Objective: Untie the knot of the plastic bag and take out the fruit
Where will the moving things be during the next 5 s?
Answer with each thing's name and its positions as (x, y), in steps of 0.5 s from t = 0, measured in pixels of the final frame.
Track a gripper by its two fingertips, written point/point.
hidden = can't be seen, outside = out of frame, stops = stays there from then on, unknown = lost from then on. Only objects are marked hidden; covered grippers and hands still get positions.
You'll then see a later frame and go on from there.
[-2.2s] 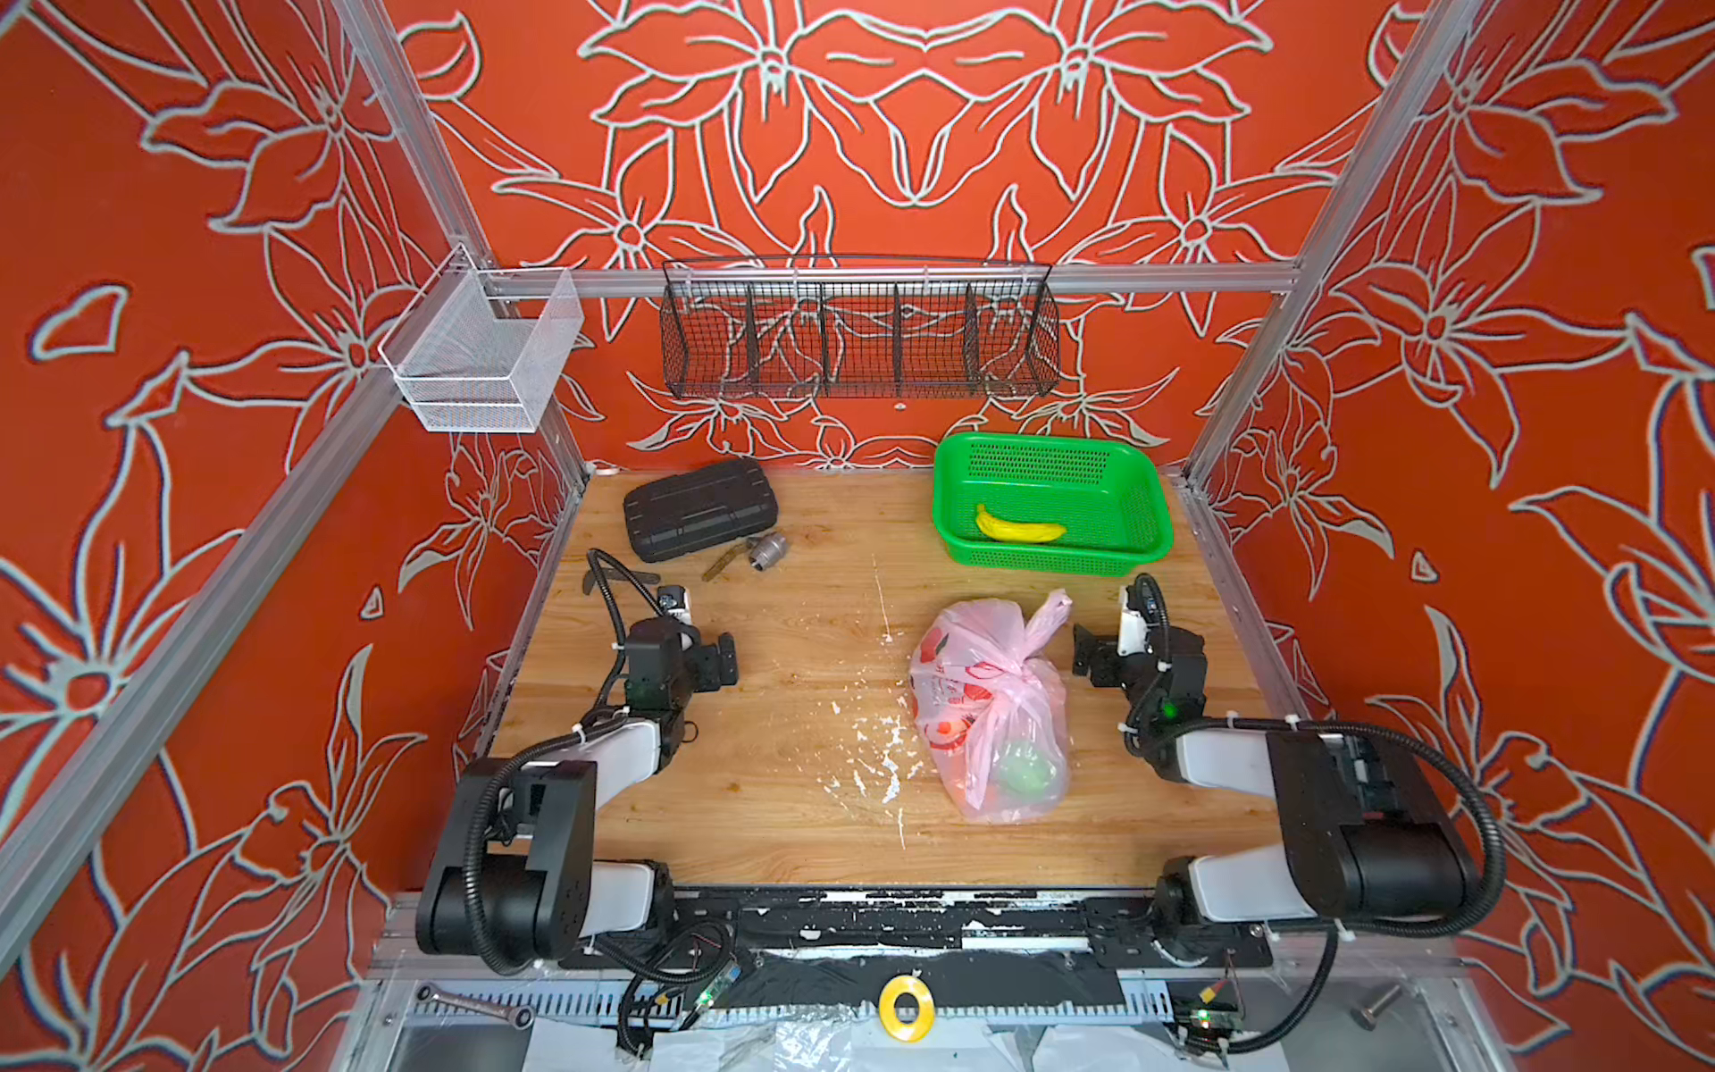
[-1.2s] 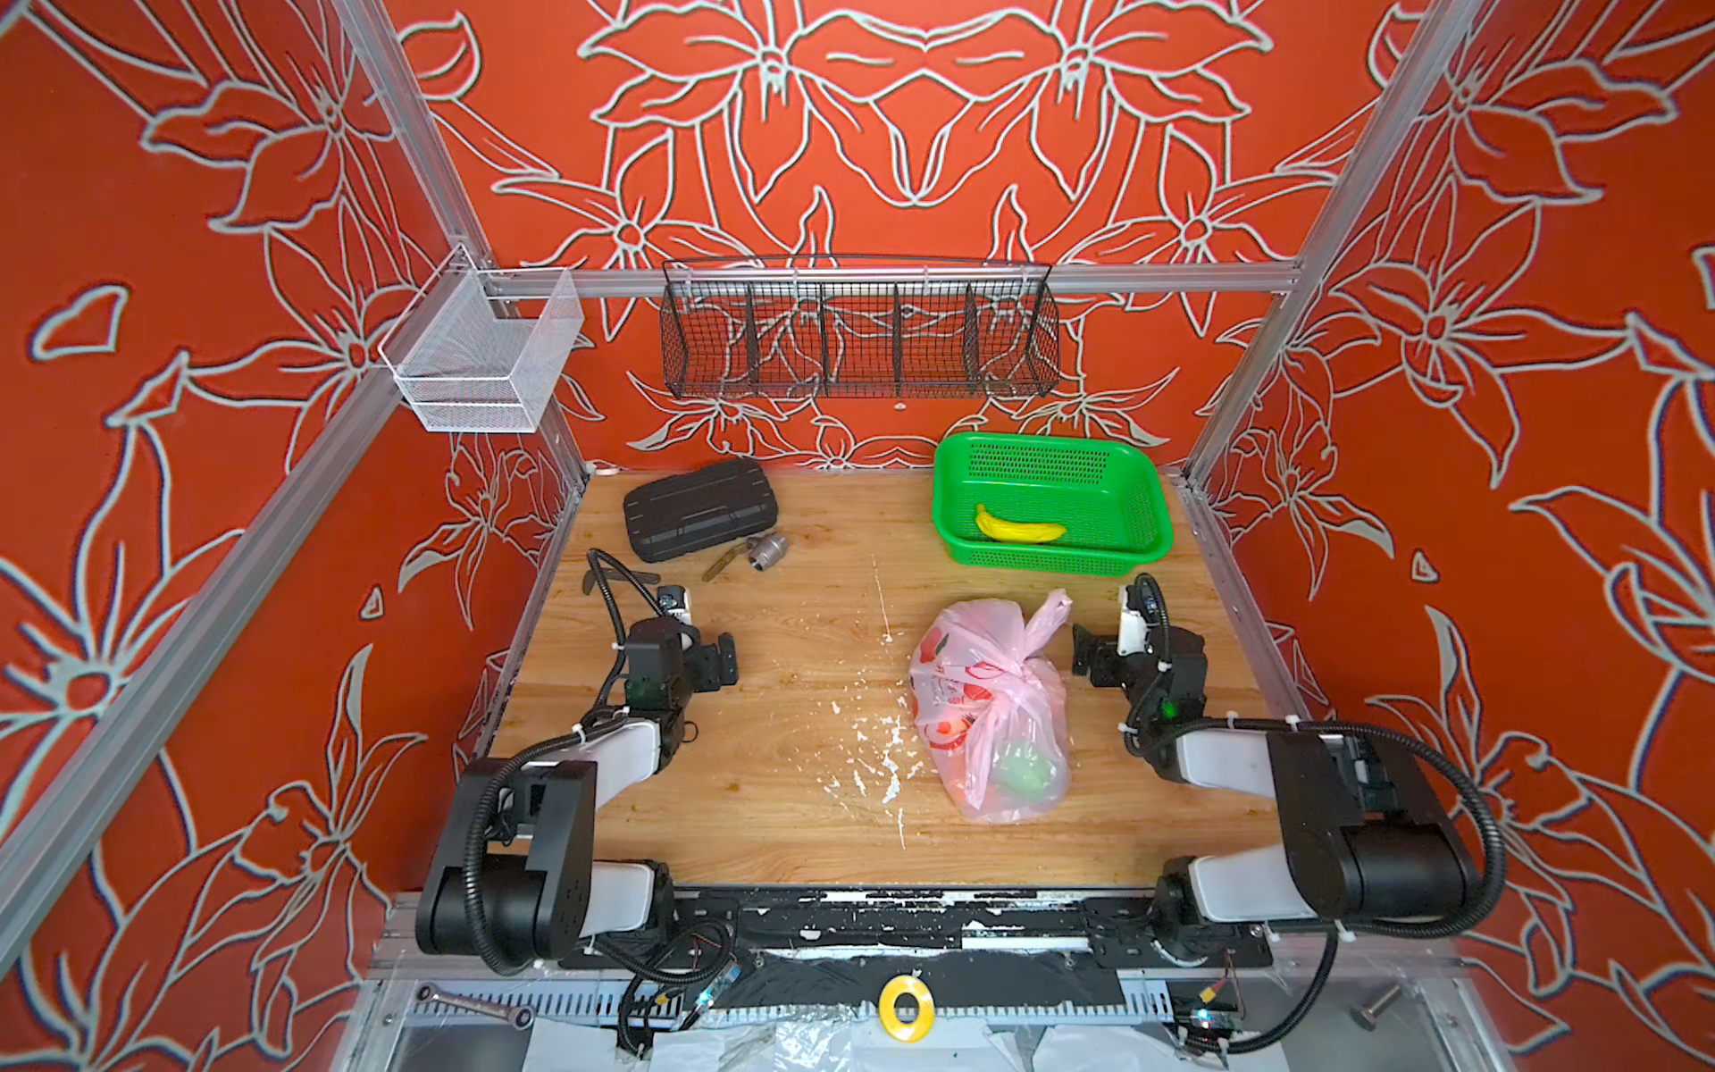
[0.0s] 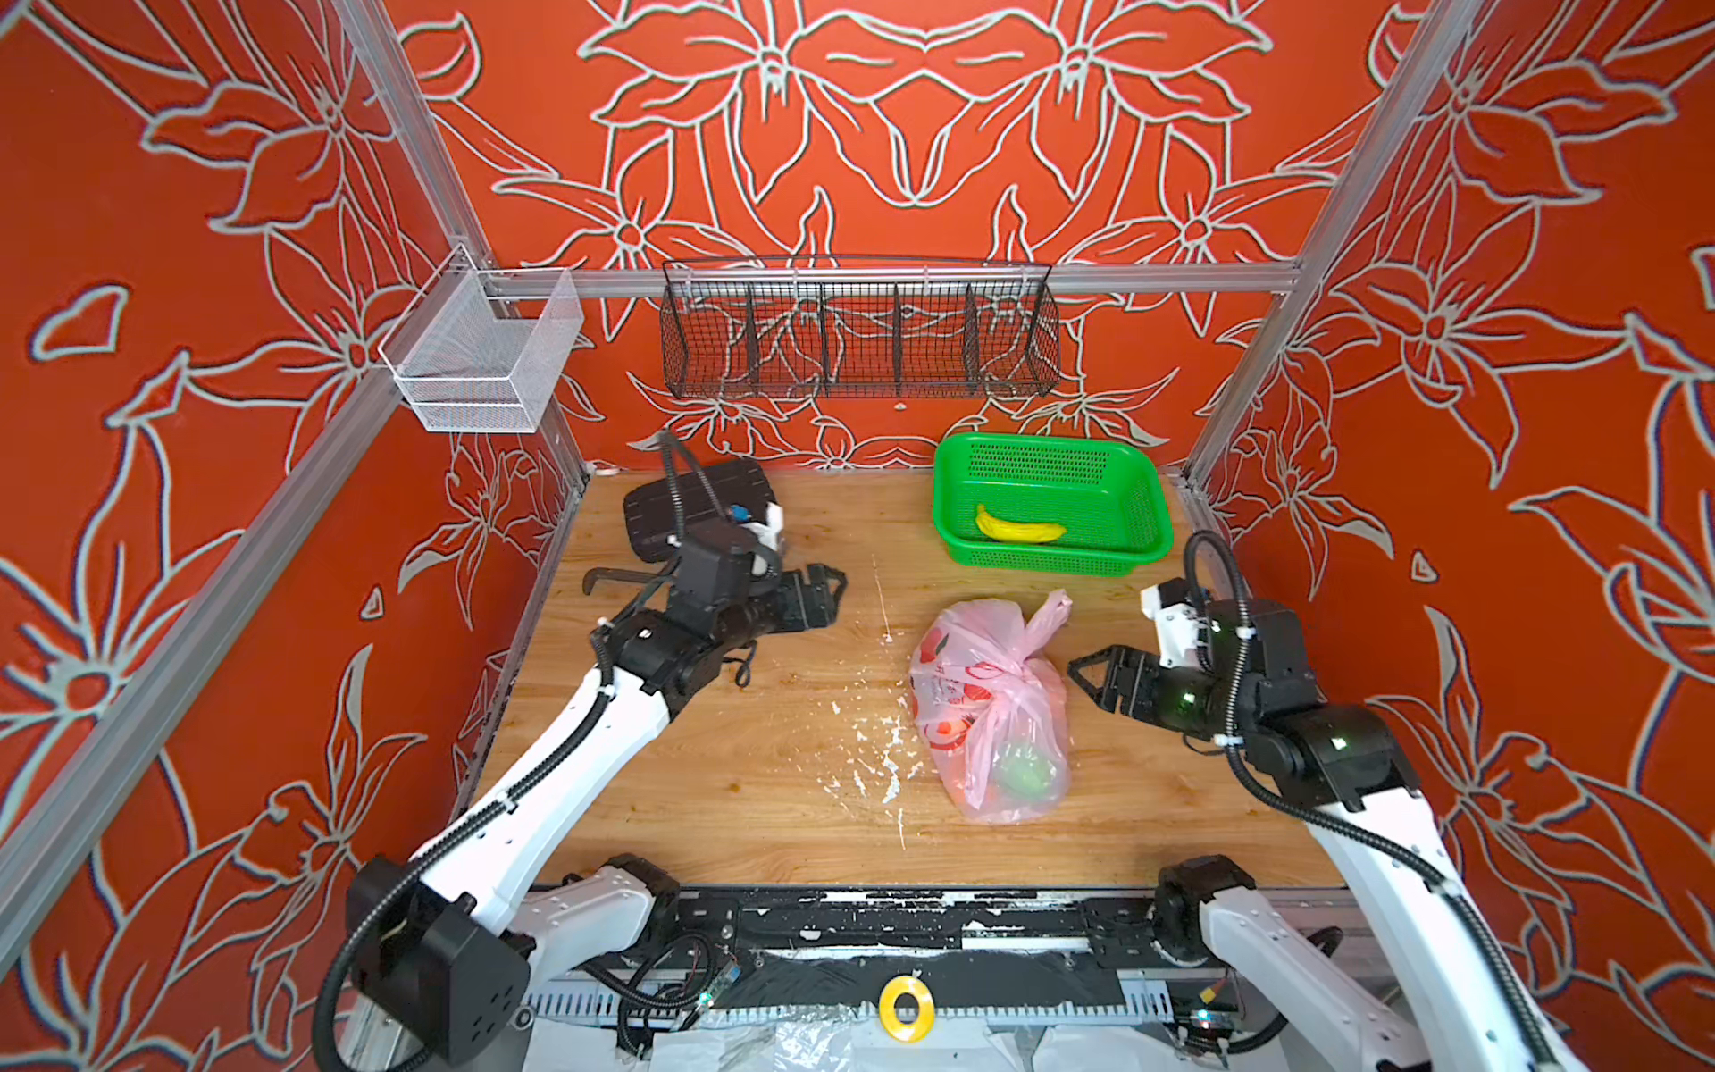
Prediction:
left gripper: (836, 616)/(844, 579) (937, 703)/(953, 674) (967, 722)/(981, 702) (978, 708)/(988, 693) (976, 689)/(984, 679) (942, 659)/(950, 651) (942, 653)/(950, 645) (945, 651)/(953, 643) (936, 654)/(944, 644) (919, 646)/(931, 628) (926, 635)/(946, 610)
right gripper: (1096, 708)/(1067, 665) (1054, 726)/(1029, 702) (1040, 730)/(1022, 710) (1040, 727)/(1027, 709) (1043, 724)/(1033, 708) (1061, 725)/(1050, 709) (1057, 713)/(1034, 674) (1032, 703)/(1009, 670) (1035, 684)/(1018, 664) (1052, 668)/(1041, 655) (1049, 671)/(1039, 659)

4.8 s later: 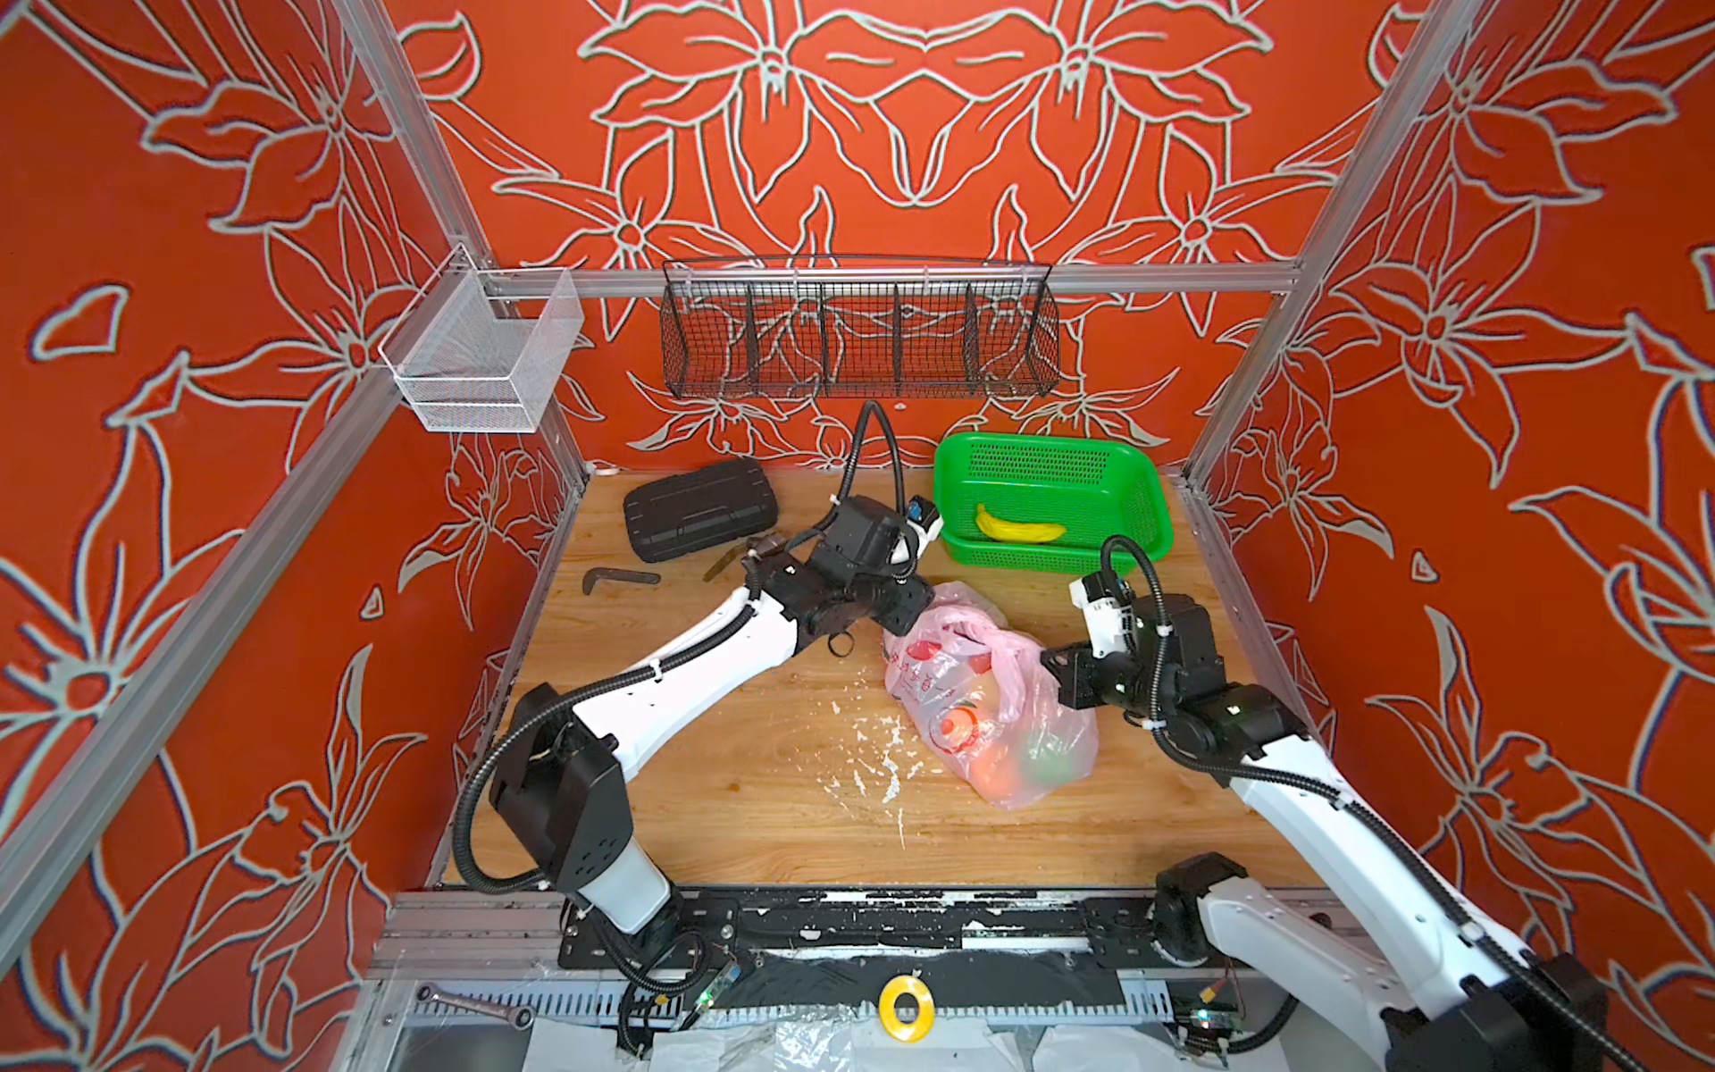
left gripper: (911, 630)/(930, 600) (949, 643)/(970, 624) (944, 626)/(958, 613) (933, 613)/(944, 602) (929, 611)/(939, 600) (922, 610)/(932, 599) (910, 609)/(922, 595) (918, 606)/(941, 582) (944, 592)/(963, 571) (949, 536)/(959, 523) (953, 535)/(961, 525)
right gripper: (1050, 670)/(1040, 657) (1048, 673)/(1037, 662) (1061, 674)/(1050, 660) (1085, 715)/(1062, 677) (1065, 704)/(1036, 661) (1038, 666)/(1015, 640) (1054, 650)/(1042, 636) (1062, 662)/(1048, 648) (1057, 662)/(1041, 646) (1013, 688)/(997, 674) (1011, 769)/(967, 736)

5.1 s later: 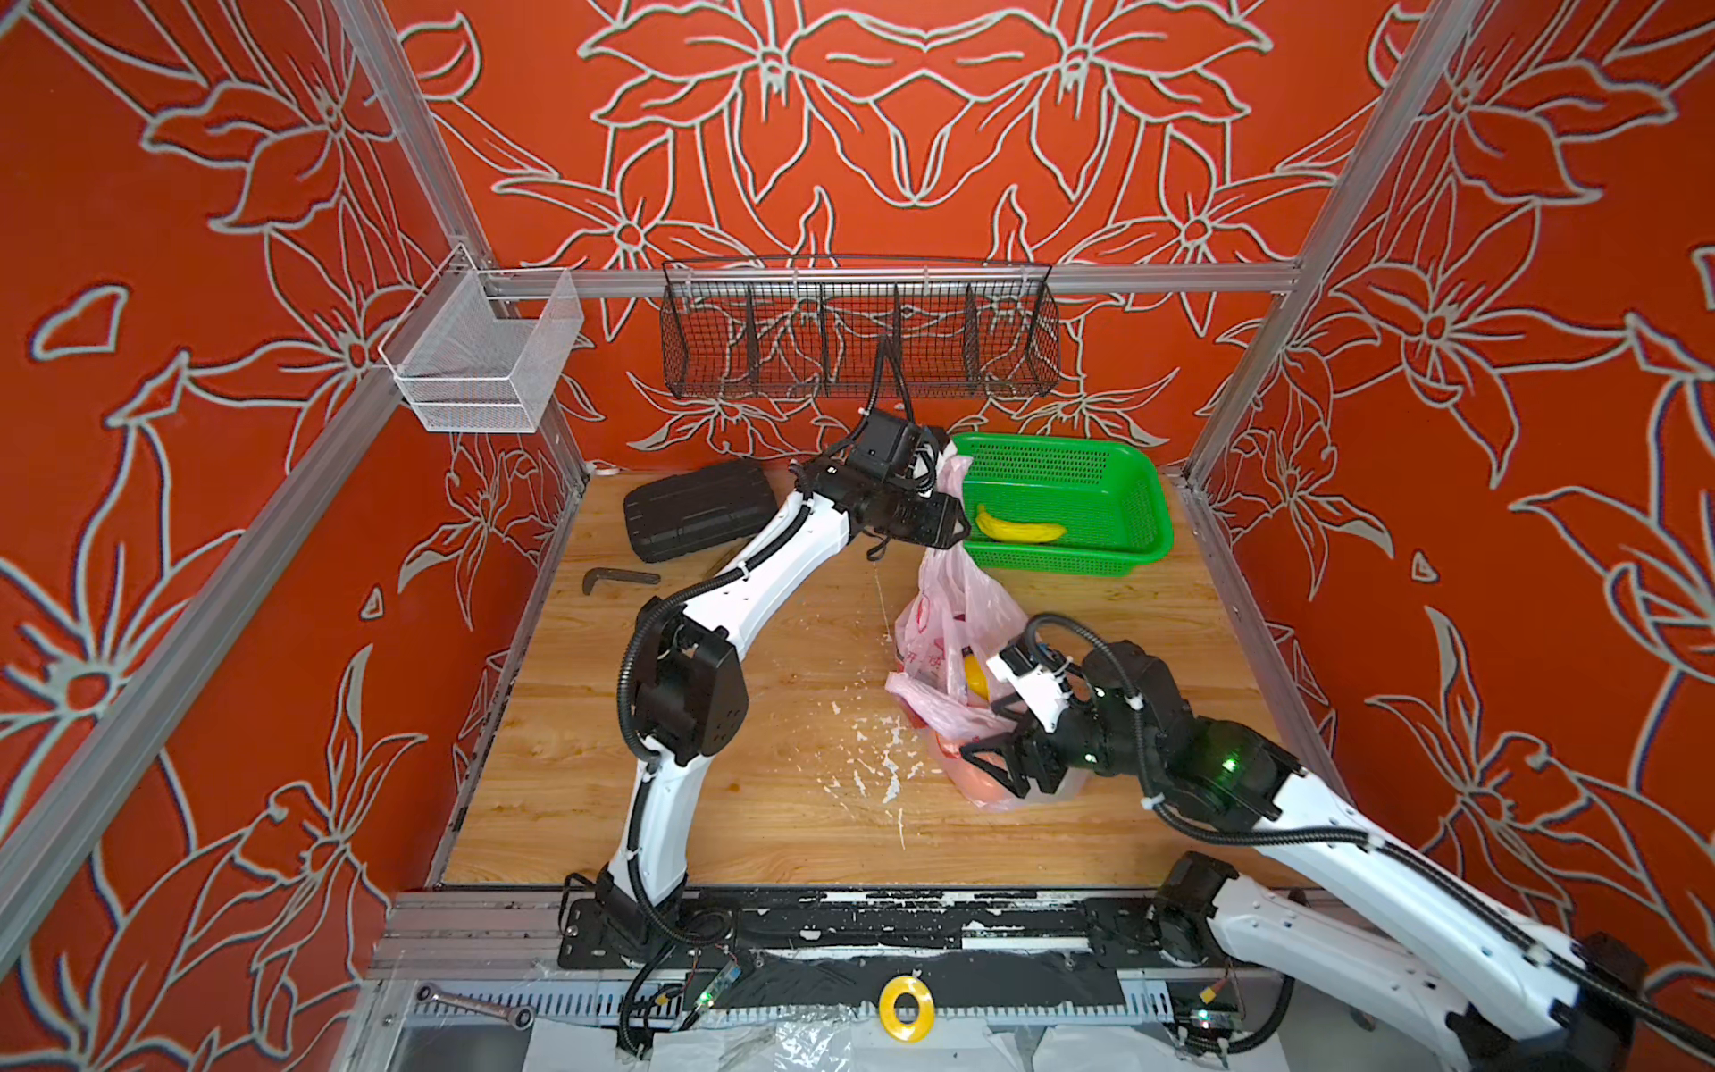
left gripper: (954, 539)/(962, 528) (919, 552)/(930, 523) (919, 591)/(930, 571) (919, 630)/(930, 619) (902, 647)/(910, 639) (875, 655)/(883, 644) (897, 644)/(918, 619) (943, 613)/(971, 582) (954, 596)/(970, 577) (944, 573)/(954, 561) (933, 538)/(941, 526)
right gripper: (1013, 788)/(962, 750) (1002, 651)/(967, 598) (998, 661)/(973, 619) (993, 671)/(979, 640) (1025, 647)/(1017, 624) (1059, 619)/(1047, 597) (1086, 604)/(1063, 571) (1057, 623)/(1022, 587) (1004, 662)/(977, 640) (990, 714)/(969, 699) (991, 775)/(968, 761)

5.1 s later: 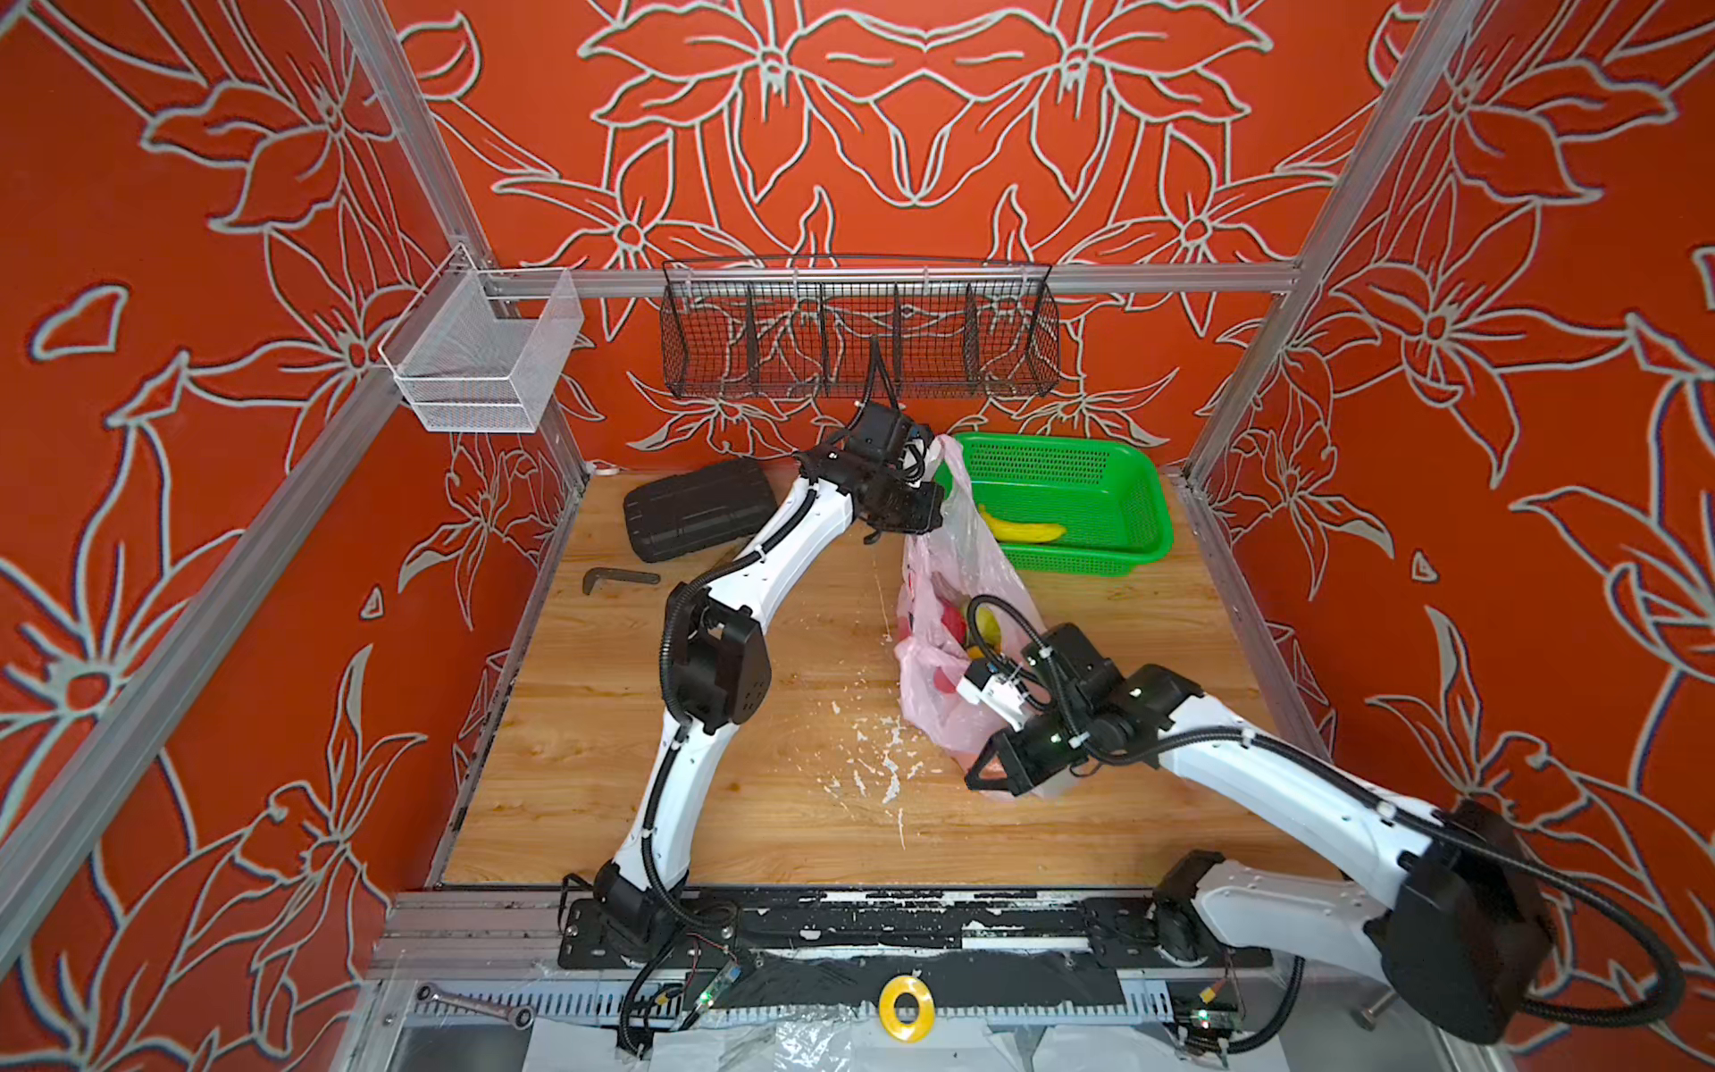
pink plastic bag: (975, 643) (976, 648) (981, 648) (983, 650) (981, 644) (980, 637) (981, 638) (993, 651) stops
left gripper: (930, 528)/(938, 517) (932, 551)/(942, 536) (941, 601)/(955, 582) (973, 681)/(987, 665) (1024, 776)/(1039, 757) (1022, 841)/(1047, 813) (987, 770)/(1015, 730) (938, 688)/(951, 658) (929, 701)/(937, 689) (918, 713)/(926, 702) (916, 714)/(925, 703)
right gripper: (991, 791)/(967, 777) (1010, 742)/(972, 719) (1016, 656)/(987, 627) (1013, 606)/(1000, 586) (1012, 592)/(1002, 576) (1011, 589)/(1000, 575) (1015, 591)/(1004, 577) (1024, 623)/(1012, 608) (1039, 664)/(1020, 640) (1012, 674)/(982, 641) (984, 685)/(958, 651)

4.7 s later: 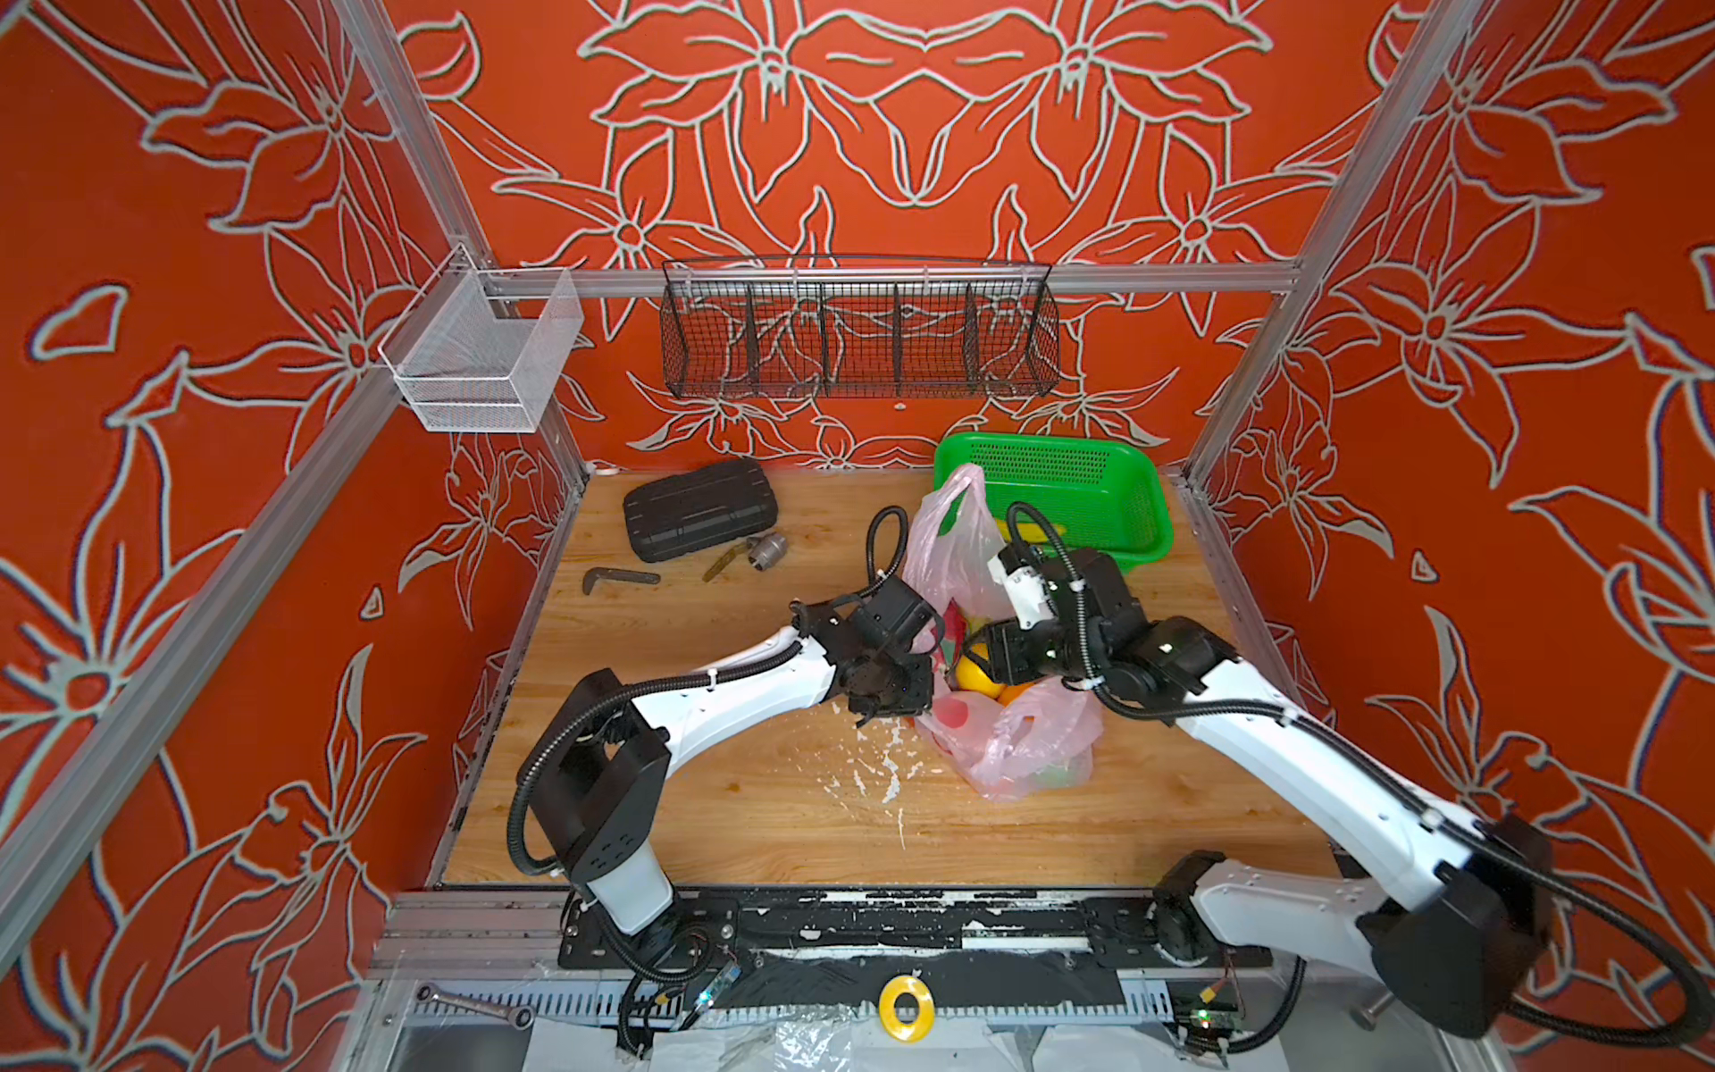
yellow lemon: (981, 673) (984, 674) (986, 675) (986, 670) (970, 643) (1032, 541) (1086, 488) (1096, 492) (1093, 509) (1088, 529) (1090, 534)
left gripper: (916, 713)/(925, 702) (916, 715)/(925, 704) (916, 716)/(925, 705) (925, 718)/(935, 705) (930, 710)/(946, 681) (924, 708)/(950, 667) (924, 699)/(959, 652) (925, 698)/(962, 650) (925, 698)/(962, 651) (925, 695)/(959, 650) (927, 687)/(948, 647)
right gripper: (994, 678)/(962, 646) (979, 688)/(955, 654) (967, 694)/(949, 662) (970, 689)/(957, 657) (970, 670)/(951, 638) (1036, 572)/(1018, 533) (1094, 510)/(1075, 478) (1103, 506)/(1082, 479) (1103, 517)/(1076, 493) (1111, 527)/(1073, 502) (1125, 522)/(1099, 494)

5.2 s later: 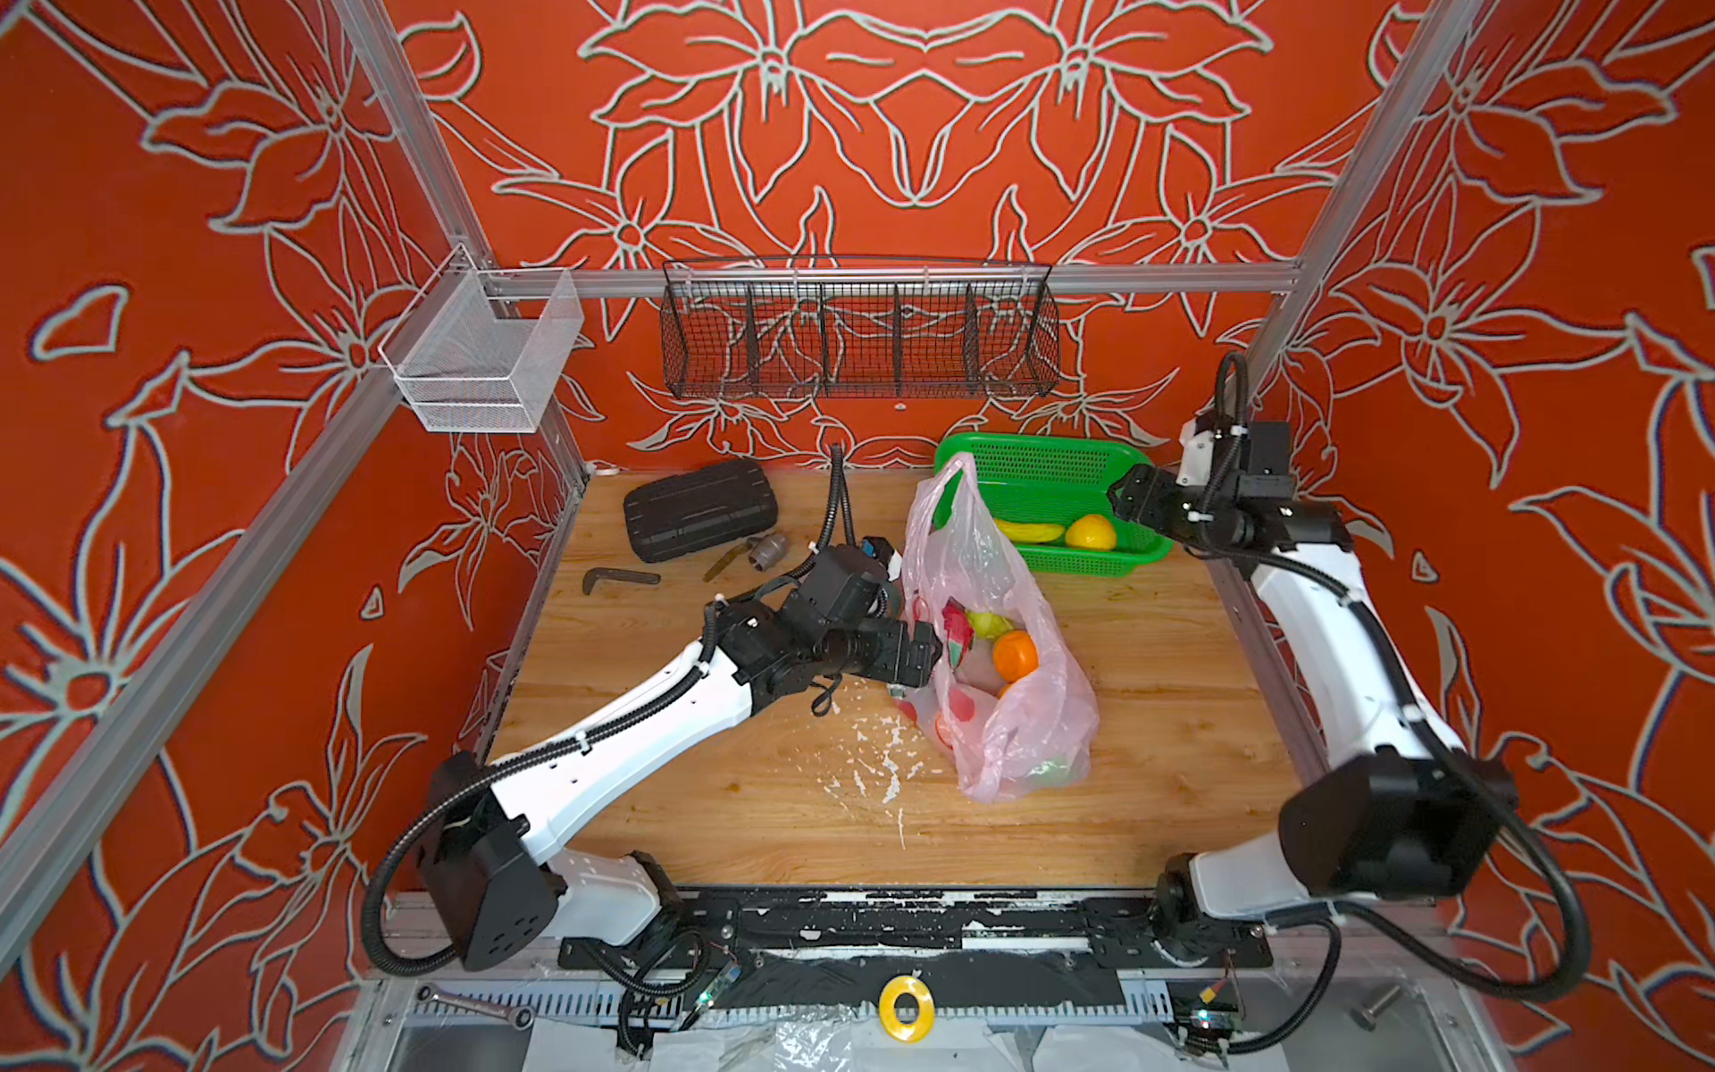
left gripper: (927, 683)/(943, 646) (935, 662)/(946, 641) (911, 659)/(920, 648) (893, 695)/(901, 684) (881, 713)/(889, 703) (879, 698)/(887, 687) (879, 693)/(889, 682) (877, 696)/(888, 685) (903, 670)/(913, 652) (925, 614)/(935, 598) (895, 616)/(906, 606)
right gripper: (1131, 520)/(1109, 490) (1050, 614)/(1016, 579) (998, 670)/(969, 645) (981, 720)/(961, 701) (977, 706)/(959, 685) (954, 672)/(939, 642) (936, 670)/(922, 636) (928, 666)/(915, 633) (935, 666)/(921, 632) (946, 665)/(930, 632) (965, 678)/(941, 643)

